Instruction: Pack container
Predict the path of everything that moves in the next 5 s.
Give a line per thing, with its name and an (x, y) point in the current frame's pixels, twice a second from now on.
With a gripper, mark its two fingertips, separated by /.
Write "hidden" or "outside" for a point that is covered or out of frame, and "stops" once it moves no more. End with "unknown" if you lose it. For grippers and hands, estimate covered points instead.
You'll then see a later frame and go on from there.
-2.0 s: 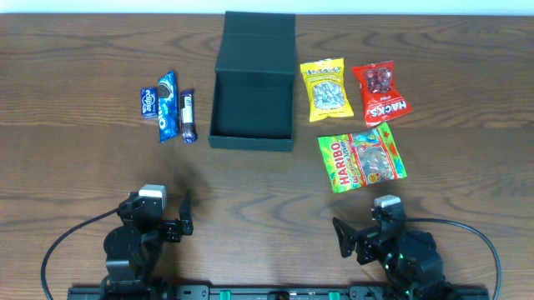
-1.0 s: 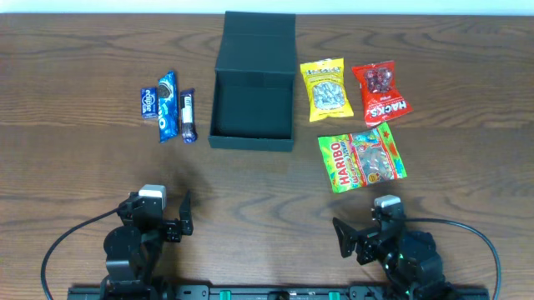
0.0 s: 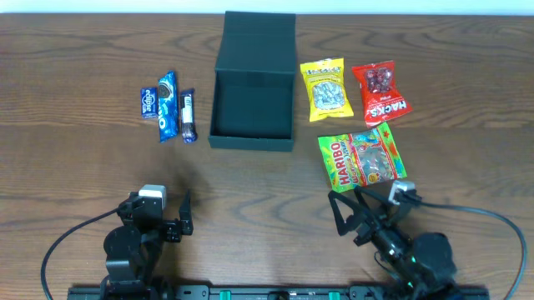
green Haribo candy bag: (362, 157) (362, 157) (361, 156) (350, 144) (324, 118) (294, 97) (277, 100) (261, 103) (264, 113) stops
left gripper: (133, 193)/(189, 191) (133, 193)/(189, 191) (133, 193)/(189, 191) (133, 193)/(189, 191) (133, 193)/(189, 191) (133, 193)/(189, 191) (133, 193)/(189, 191) (133, 193)/(189, 191) (133, 193)/(189, 191) (133, 193)/(189, 190) (122, 175)/(181, 168)
right gripper: (330, 193)/(359, 187) (343, 158)/(384, 154) (346, 150)/(381, 146) (345, 143)/(361, 139) (326, 126)/(337, 115) (299, 112)/(307, 97) (283, 113)/(291, 99) (268, 115)/(275, 102) (260, 112)/(275, 93) (264, 127)/(288, 96) (292, 100)/(315, 80)

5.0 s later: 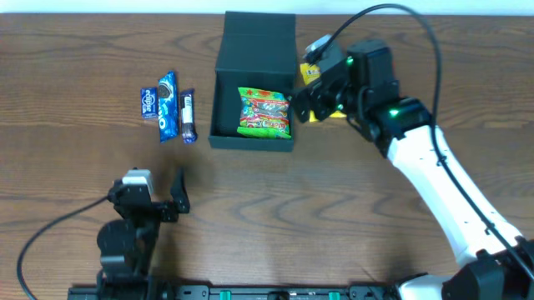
blue Oreo pack: (168, 106) (168, 106) (168, 106) (168, 106) (168, 106) (170, 107) (176, 105) (203, 95) (232, 99) (235, 105) (233, 107)
left gripper: (122, 175)/(181, 168) (108, 104)/(170, 110) (119, 88)/(180, 91) (130, 85)/(190, 88) (149, 88)/(183, 89) (163, 93)/(179, 93) (168, 91)/(185, 91) (194, 79)/(213, 80) (225, 84)/(244, 87) (229, 86)/(254, 90) (227, 79)/(255, 83)
right gripper: (292, 100)/(315, 80) (315, 62)/(344, 63) (315, 68)/(344, 70) (315, 74)/(344, 75) (315, 76)/(344, 77) (315, 77)/(344, 77) (318, 76)/(346, 77) (334, 70)/(359, 74) (339, 70)/(364, 75) stops

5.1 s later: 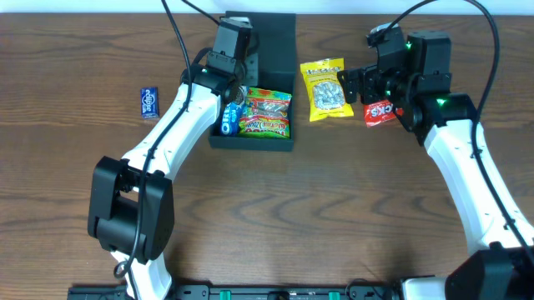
yellow Hacks candy bag: (326, 90) (326, 90) (326, 90) (326, 90) (326, 90) (325, 85) (311, 80) (264, 72) (252, 93) (255, 90) (257, 90)
left gripper: (227, 77)/(255, 81) (231, 89)/(256, 94) (234, 99)/(249, 103) (204, 65)/(232, 68) (154, 63)/(202, 66) (154, 63)/(202, 66) (133, 63)/(187, 63) (90, 63)/(155, 57) stops
right gripper: (338, 73)/(364, 77) (338, 74)/(364, 77) (338, 74)/(364, 77) (337, 72)/(362, 76) (314, 87)/(354, 85) (320, 97)/(335, 94) (312, 93)/(324, 89) (285, 93)/(289, 80) (272, 108)/(276, 95) (269, 106)/(274, 91) (268, 106)/(277, 87)

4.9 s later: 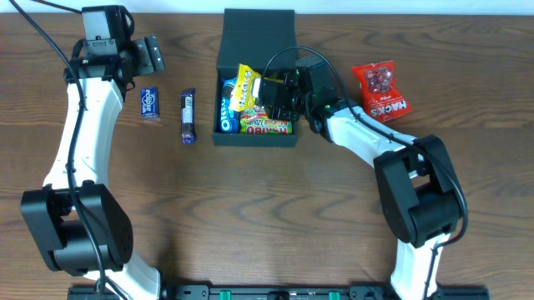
red Hacks candy bag: (381, 92) (381, 92) (381, 92) (381, 92) (381, 92) (381, 92) (378, 90) (377, 90) (376, 89) (377, 86) (359, 77)
right gripper: (269, 112)/(275, 86) (267, 86)/(285, 93) (273, 102)/(277, 92) (280, 107)/(281, 94) (339, 77)/(374, 73) (370, 92)/(409, 89) (368, 100)/(388, 98) (367, 99)/(386, 97) (369, 92)/(394, 90) (372, 93)/(389, 92) (360, 87)/(372, 82)

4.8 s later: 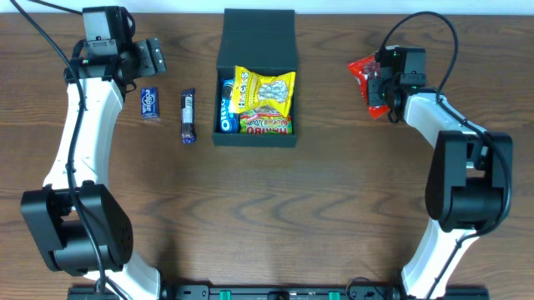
red Hacks candy bag: (375, 83) (335, 67) (295, 93) (277, 115) (276, 116) (276, 115) (271, 114) (260, 112) stops
left gripper: (93, 65)/(160, 58) (93, 65)/(160, 58) (93, 65)/(160, 58) (93, 65)/(160, 58) (120, 75)/(170, 68) (166, 90)/(186, 84) (202, 99)/(209, 93) stops
right gripper: (371, 92)/(387, 90) (343, 80)/(350, 70) (306, 95)/(297, 75) (290, 111)/(277, 89) (291, 112)/(284, 94) (291, 112)/(289, 97) (287, 118)/(286, 104) (279, 116)/(279, 103) (270, 86)/(269, 72) (263, 111)/(260, 98) (259, 92)/(255, 79)

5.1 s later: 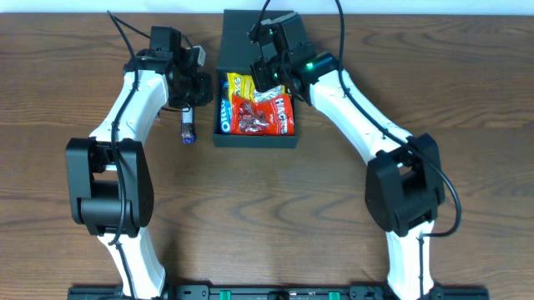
yellow Hacks candy bag: (258, 92) (269, 91) (269, 91) (268, 91) (264, 89) (263, 87) (259, 90) stops
dark blue candy bar: (188, 116) (188, 116) (188, 116) (188, 116) (188, 116) (188, 116) (188, 116) (188, 116) (187, 116) (184, 119) (185, 92)
left gripper: (202, 97)/(209, 92) (202, 97)/(209, 92) (202, 98)/(209, 92) (205, 101)/(211, 95) (213, 110)/(220, 104) (217, 111)/(223, 105) (206, 107)/(213, 101) (176, 103)/(192, 101) (174, 106)/(193, 106) (175, 110)/(191, 110) (178, 88)/(193, 88)
right gripper: (258, 86)/(255, 73) (267, 97)/(264, 84) (287, 77)/(285, 64) (326, 76)/(327, 61) (303, 88)/(303, 75) (299, 97)/(299, 84) (297, 108)/(297, 94) (312, 78)/(312, 64) (312, 76)/(312, 62) (316, 75)/(316, 61) (324, 73)/(324, 59)

